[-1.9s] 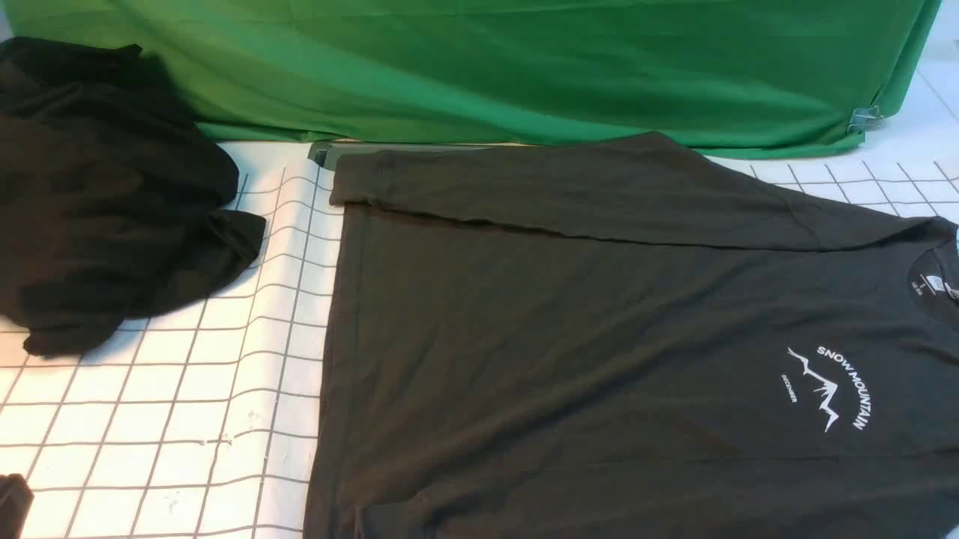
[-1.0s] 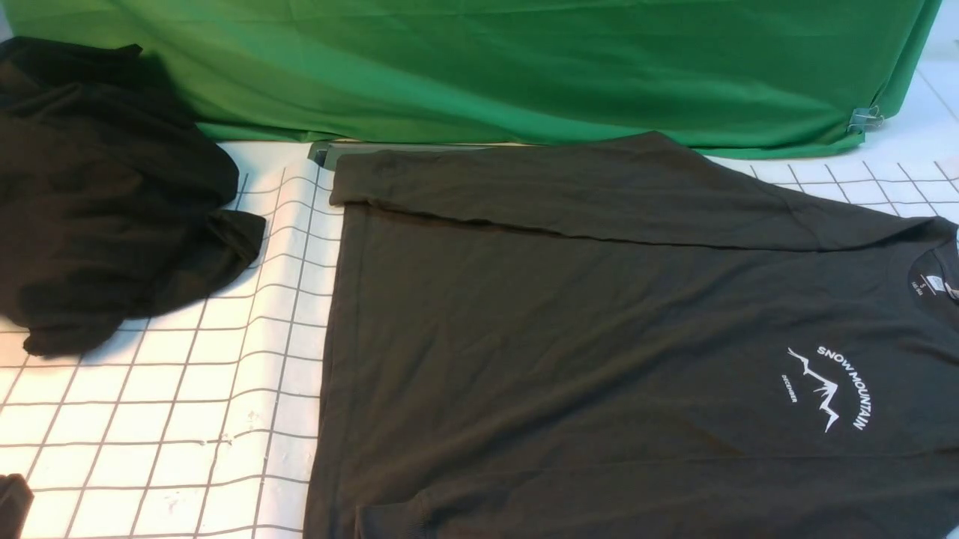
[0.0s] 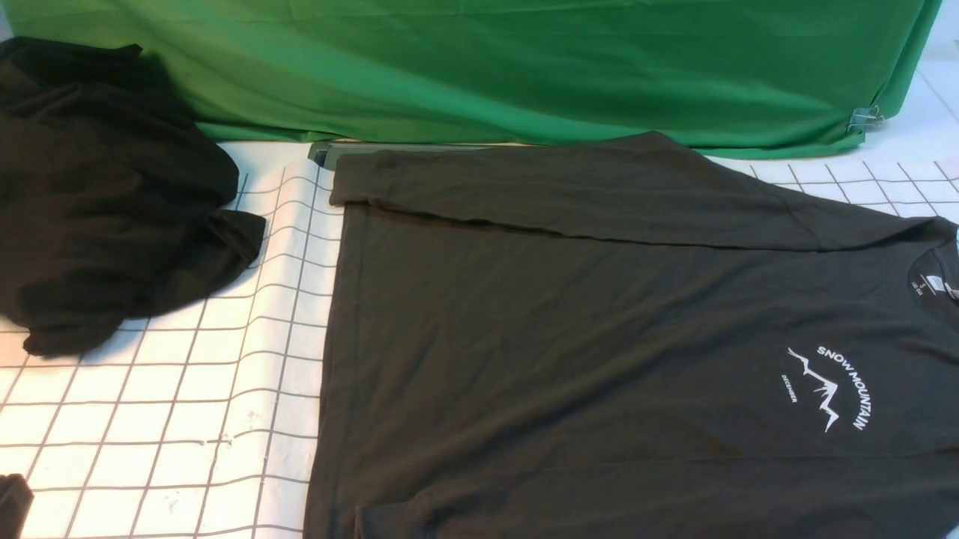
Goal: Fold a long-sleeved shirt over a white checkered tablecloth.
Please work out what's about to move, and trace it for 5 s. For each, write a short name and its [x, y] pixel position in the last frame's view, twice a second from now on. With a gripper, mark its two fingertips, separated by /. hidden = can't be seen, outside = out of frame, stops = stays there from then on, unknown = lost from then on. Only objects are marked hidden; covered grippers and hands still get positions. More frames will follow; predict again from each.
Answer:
dark long-sleeved shirt: [637, 359] [637, 359] [637, 359] [637, 359] [637, 359] [637, 359] [637, 359] [634, 355] [623, 339] [617, 331] [617, 331]
robot's left gripper: outside [48, 485]/[48, 484] [44, 469]/[44, 469] [49, 406]/[50, 406] outside [346, 522]/[388, 531] outside [435, 388]/[437, 388] [380, 239]/[381, 239] [354, 224]/[364, 219] [323, 185]/[345, 165]
robot's right gripper: outside outside outside outside [955, 519]/[958, 518] [949, 488]/[956, 486] [945, 473]/[955, 471] [944, 473]/[956, 470] [942, 459]/[957, 456] [941, 459]/[958, 454] [938, 439]/[958, 434]

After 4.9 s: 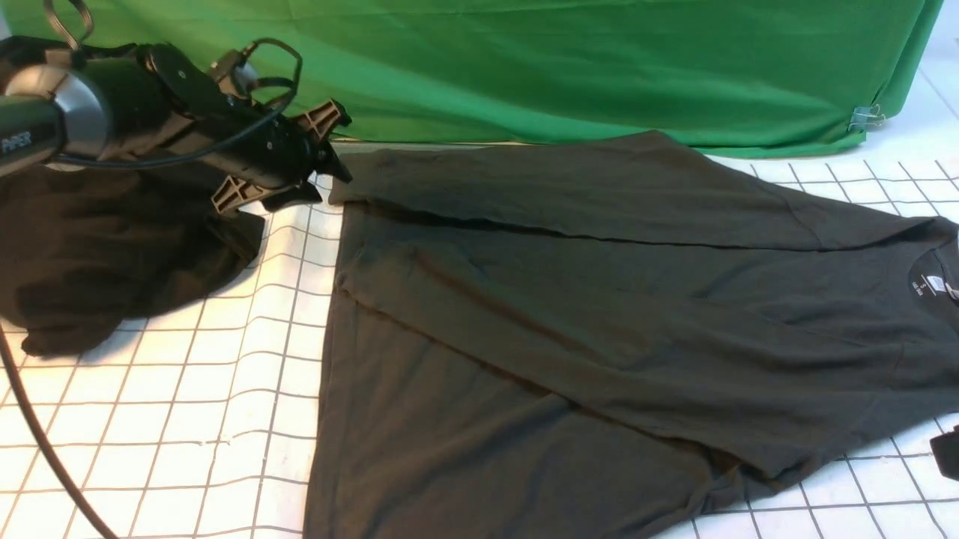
robot's left gripper: [325, 194]/[349, 174] [327, 203]/[343, 182] [328, 207]/[342, 187] [368, 204]/[383, 185] [375, 171]/[377, 169] [400, 157]/[402, 156] [372, 375]/[383, 371] [290, 385]/[345, 377] outside outside outside
robot's right gripper: [939, 439]/[958, 434] [937, 439]/outside [936, 440]/outside [935, 440]/outside [933, 439]/outside [932, 439]/outside [930, 425]/outside [930, 421]/outside [930, 417]/outside [924, 455]/[958, 449] [735, 538]/[787, 497]

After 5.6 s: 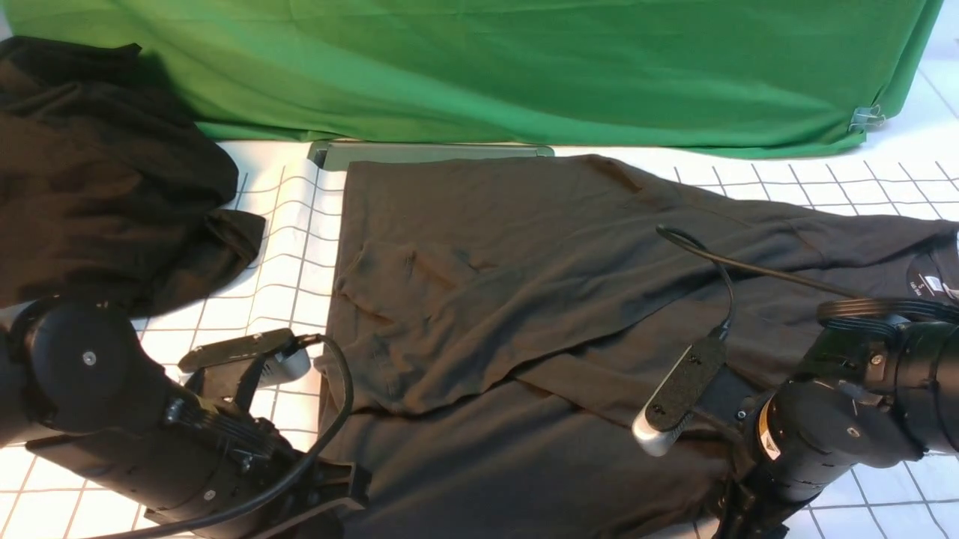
dark long-sleeved shirt: [616, 341] [616, 349] [615, 388] [611, 396] [604, 357] [595, 321] [593, 308] stops
robot's left gripper: outside outside outside [282, 522]/[284, 522] [286, 275]/[288, 274] [331, 217]/[333, 217] [326, 211]/[328, 210] [320, 211]/[355, 198] [330, 185]/[350, 179] [341, 189]/[341, 189] [354, 186]/[354, 186]
robot's right gripper: [711, 524]/[750, 477] [726, 506]/[728, 504] outside outside [681, 313]/[682, 313] [660, 243]/[661, 243] [637, 234]/[642, 232] [659, 204]/[701, 185] outside outside outside

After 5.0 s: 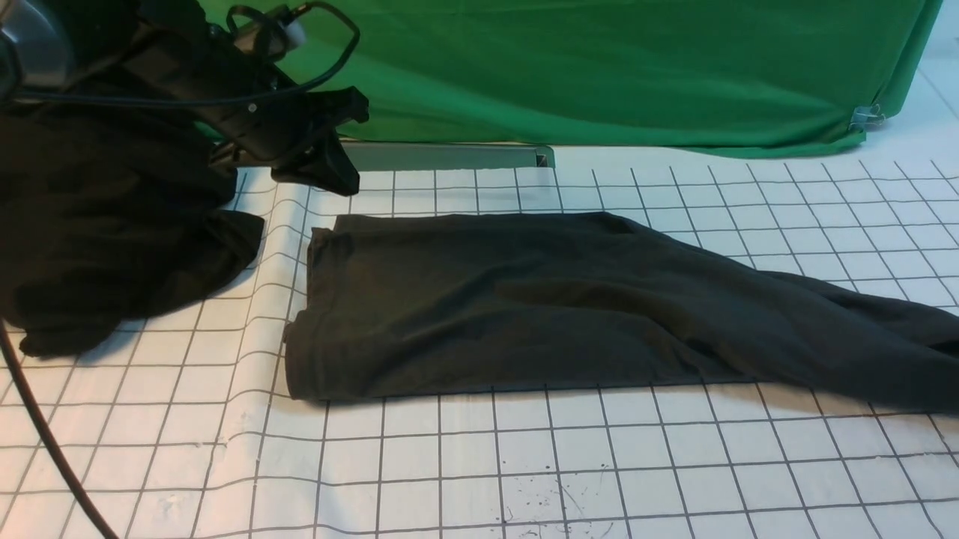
dark long-sleeved shirt: [590, 311] [593, 313] [593, 313] [593, 313] [593, 313] [600, 312] [607, 311] [607, 311] [607, 311] [629, 313] [652, 316]
robot's left gripper: [354, 186]/[354, 186] [356, 186]/[356, 186] [357, 192]/[357, 192] [357, 192]/[357, 192] [353, 193]/[354, 193] [353, 193]/[354, 193] [353, 192]/[354, 192] [350, 193]/[357, 191] [342, 199]/[365, 192] [328, 202]/[354, 194] [370, 224]/[387, 220]
robot's right gripper: outside [956, 418]/outside outside outside outside outside outside outside [945, 360]/outside outside outside

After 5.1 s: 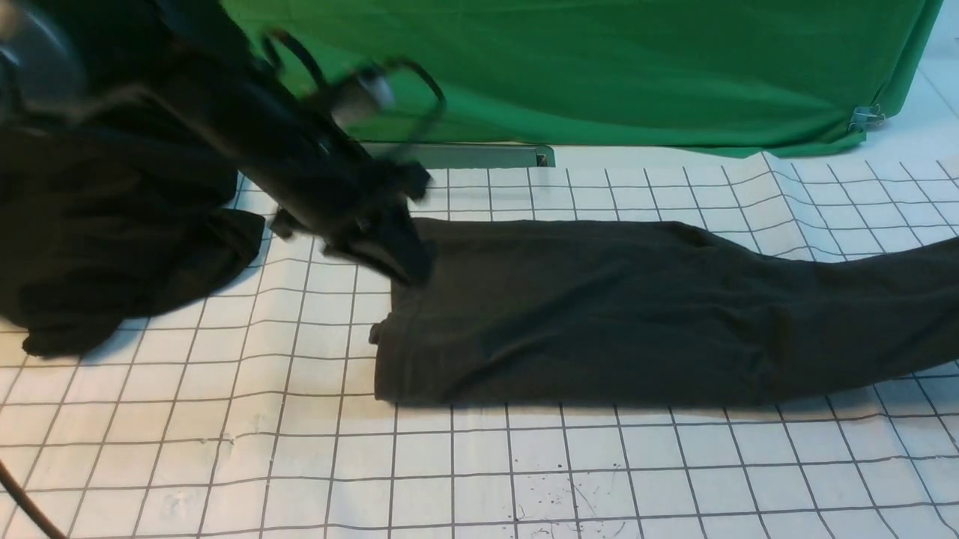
dark long-sleeved shirt: [656, 316] [661, 314] [626, 302] [582, 301] [554, 311] [553, 314] [552, 316] [556, 319] [556, 319] [556, 321] [563, 334]
robot's left gripper: [418, 276]/[425, 275] [419, 391]/[419, 391] [351, 249]/[351, 249] [314, 229]/[314, 229] [315, 227]/[315, 227] [391, 234]/[393, 233] [432, 322]/[436, 321] [419, 285]/[428, 284] [360, 295]/[380, 293] [392, 366]/[433, 357] [412, 367]/[413, 366]
robot's right gripper: outside outside [848, 110]/[850, 111] [459, 209]/[464, 210] [381, 220]/[432, 231] [699, 193]/[700, 193] [694, 328]/[694, 328] [711, 368]/[711, 367] [743, 369]/[773, 363] [687, 398]/[734, 392] [717, 400]/[723, 399]

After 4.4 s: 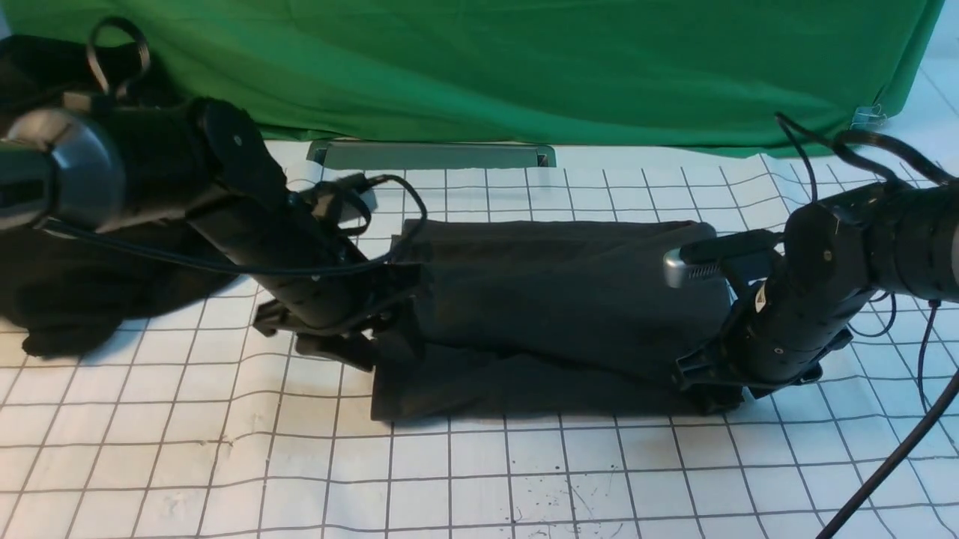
dark long-sleeved shirt: [556, 320] [557, 322] [587, 382] [599, 407] stops
robot's left gripper: [375, 360]/[417, 352] [411, 378]/[413, 378] [403, 420]/[404, 420] [394, 483]/[416, 484] [391, 372]/[433, 378] [403, 356]/[431, 359] [409, 351]/[436, 353] [399, 349]/[426, 353] [417, 350]/[445, 350] [419, 345]/[447, 345] [409, 368]/[435, 368]
robot's right gripper: [689, 399]/[737, 393] [708, 396]/[714, 395] [773, 475]/[781, 474] [770, 524]/[804, 518] [826, 469]/[855, 462] outside outside outside outside outside outside

